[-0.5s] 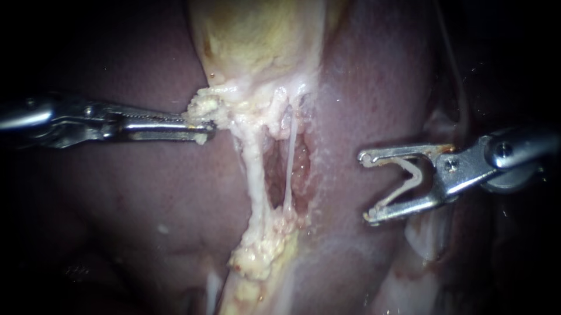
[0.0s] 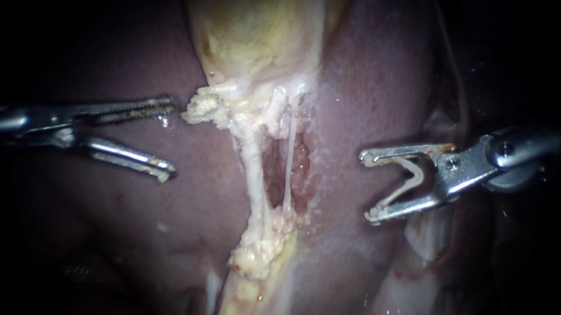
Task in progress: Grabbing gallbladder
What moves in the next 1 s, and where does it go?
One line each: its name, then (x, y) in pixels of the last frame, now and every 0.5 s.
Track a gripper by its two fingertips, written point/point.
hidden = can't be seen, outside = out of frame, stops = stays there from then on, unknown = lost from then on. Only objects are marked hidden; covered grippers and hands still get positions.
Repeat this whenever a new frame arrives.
left gripper: (176, 103)/(174, 173) (202, 66)/(207, 142) (227, 95)/(230, 105)

